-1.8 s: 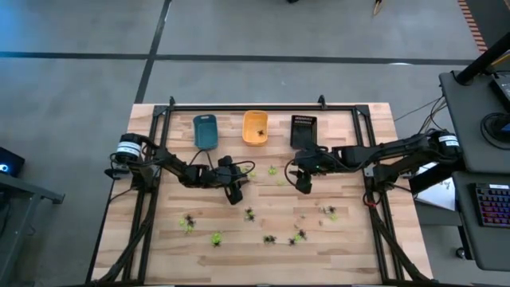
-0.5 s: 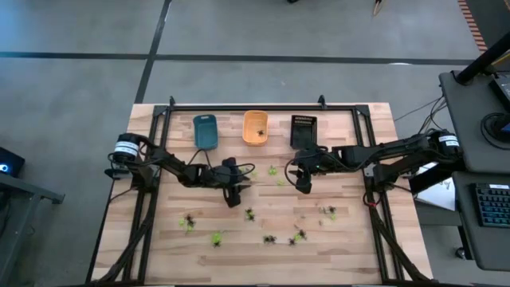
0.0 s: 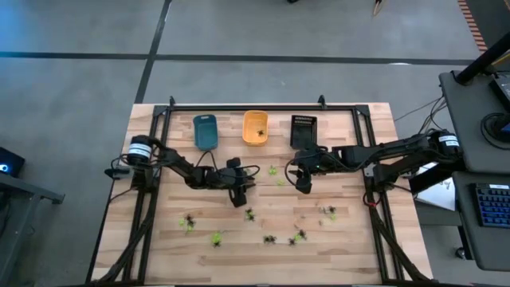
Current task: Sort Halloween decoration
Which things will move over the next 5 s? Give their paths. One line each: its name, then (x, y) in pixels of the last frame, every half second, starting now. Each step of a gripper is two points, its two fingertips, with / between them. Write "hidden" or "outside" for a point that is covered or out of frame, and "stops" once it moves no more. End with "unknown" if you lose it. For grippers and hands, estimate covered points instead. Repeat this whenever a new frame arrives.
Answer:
translucent toy spider: (254, 183) (254, 183) (252, 180) hidden hidden hidden hidden hidden (205, 122) stops
robot's left gripper: (254, 179)/(255, 184) (254, 182)/(254, 182) (248, 173)/(248, 173) (202, 133)/(202, 133) (197, 128)/(197, 128) (197, 129)/(200, 132) (200, 128)/(203, 131) (224, 135)/(225, 139) (249, 165)/(249, 169) (270, 175)/(269, 179) (277, 182)/(277, 186)
robot's right gripper: (289, 172)/(290, 166) (289, 172)/(290, 166) (288, 172)/(289, 166) (286, 171)/(287, 165) (286, 171)/(287, 165) (286, 171)/(287, 165) (285, 171)/(288, 165) (287, 180)/(288, 175) (295, 191)/(295, 187) (293, 187)/(293, 183) (292, 185)/(292, 182)

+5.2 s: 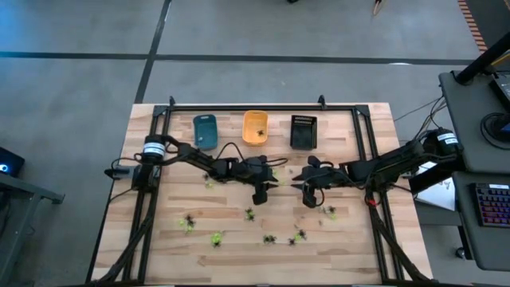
robot's left gripper: (277, 182)/(277, 185) (276, 183)/(276, 186) (276, 183)/(276, 187) (276, 184)/(276, 188) (275, 185)/(275, 189) (273, 184)/(272, 188) (265, 178)/(265, 182) (249, 161)/(250, 166) (244, 162)/(245, 166) stops
robot's right gripper: (291, 186)/(292, 181) (286, 188)/(287, 181) (282, 189)/(284, 180) (281, 187)/(283, 178) (282, 187)/(283, 181) (281, 184)/(281, 182) (279, 182)/(280, 180) (273, 162)/(274, 160) (301, 128)/(303, 127) (307, 131)/(309, 129) (303, 130)/(308, 126)

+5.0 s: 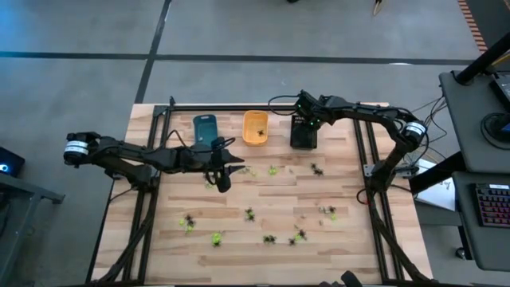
robot's right gripper: (303, 130)/(308, 126) (299, 129)/(305, 124) (295, 138)/(300, 132) (301, 146)/(305, 139) (298, 146)/(301, 138) (293, 144)/(297, 138) (291, 153)/(294, 146) (289, 157)/(291, 150) stops

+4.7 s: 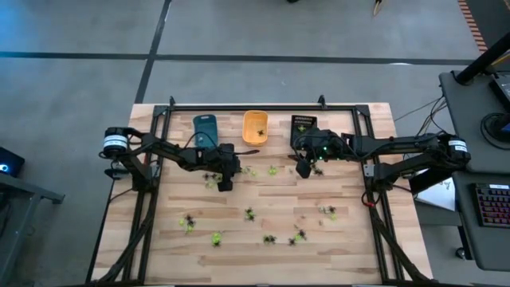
green toy spider: (243, 170) (243, 169) (244, 168) (246, 168) (251, 169) (255, 171) (258, 174) (260, 177) (256, 183) (245, 195) (240, 200)
translucent toy spider: (247, 169) (248, 174) (248, 179) stops
robot's left gripper: (240, 170)/(240, 170) (240, 169)/(240, 169) (240, 168)/(240, 168) (242, 164)/(242, 164) (249, 168)/(249, 168) (256, 171)/(256, 171) (261, 175)/(261, 175) (260, 176)/(260, 176) (259, 177)/(259, 177) (243, 196)/(243, 196) (240, 198)/(240, 198)
robot's right gripper: (288, 156)/(291, 149) (288, 156)/(291, 149) (288, 156)/(291, 149) (285, 155)/(288, 148) (279, 162)/(280, 153) (276, 164)/(276, 154) (266, 167)/(267, 157) (267, 177)/(266, 168) (269, 179)/(269, 170) (271, 187)/(271, 180) (272, 188)/(272, 182)

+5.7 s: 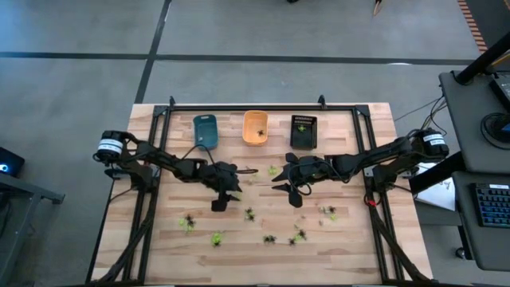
robot's right gripper: (272, 188)/(272, 183) (273, 188)/(272, 183) (273, 187)/(272, 183) (273, 187)/(272, 183) (268, 188)/(268, 185) (258, 195)/(259, 193) (249, 196)/(250, 194) (246, 197)/(250, 193) (244, 197)/(248, 191) (241, 199)/(245, 194) (242, 198)/(244, 195)

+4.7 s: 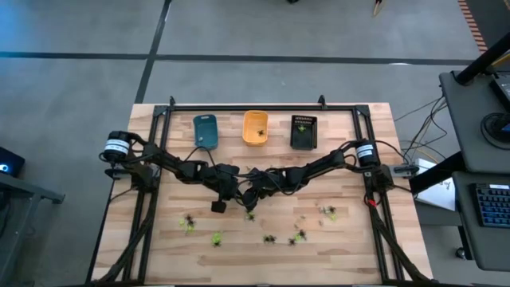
robot's left gripper: (240, 196)/(239, 198) (241, 196)/(240, 198) (241, 196)/(240, 198) (241, 197)/(239, 201) (238, 194)/(236, 202) (237, 189)/(235, 197) (237, 185)/(235, 191) (237, 185)/(235, 191) (237, 185)/(236, 191) stops
robot's right gripper: (241, 198)/(245, 194) (242, 197)/(244, 195) (243, 196)/(243, 196) (243, 196)/(243, 196) (244, 195)/(244, 195) (246, 193)/(246, 193) (250, 185)/(250, 185) (263, 170)/(263, 170) (302, 133)/(302, 133) (302, 131)/(304, 130) (295, 131)/(297, 129)

